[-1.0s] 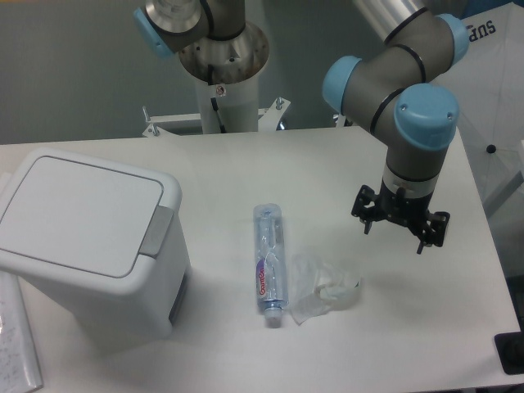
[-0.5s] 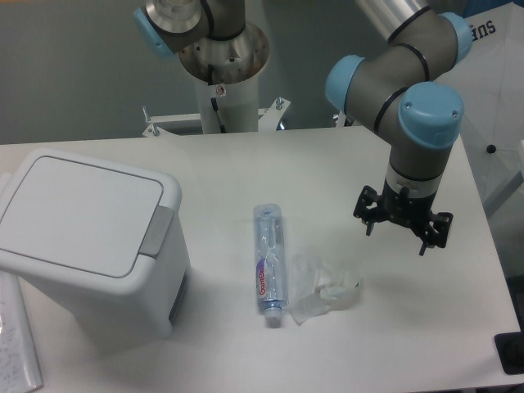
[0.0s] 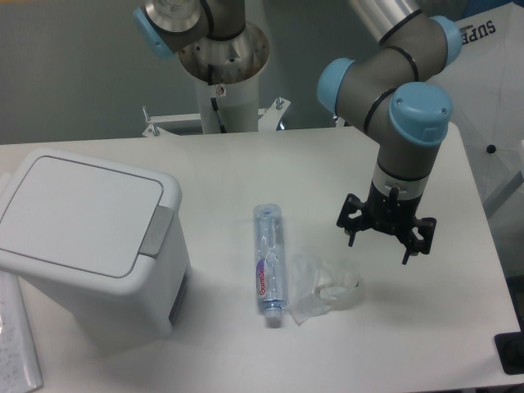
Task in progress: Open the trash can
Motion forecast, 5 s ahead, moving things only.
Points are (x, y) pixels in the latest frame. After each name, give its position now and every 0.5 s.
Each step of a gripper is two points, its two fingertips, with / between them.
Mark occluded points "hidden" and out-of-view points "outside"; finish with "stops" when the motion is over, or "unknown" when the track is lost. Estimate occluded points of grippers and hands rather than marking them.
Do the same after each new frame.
gripper: (407, 260)/(357, 246) (413, 262)/(359, 253) (379, 276)/(326, 273) (320, 268)/(263, 262) (283, 260)/(224, 251) (256, 256)/(197, 247) (223, 252)/(163, 242) (223, 240)/(163, 231) (222, 241)/(162, 231) (223, 244)/(163, 235) (228, 248)/(170, 239)

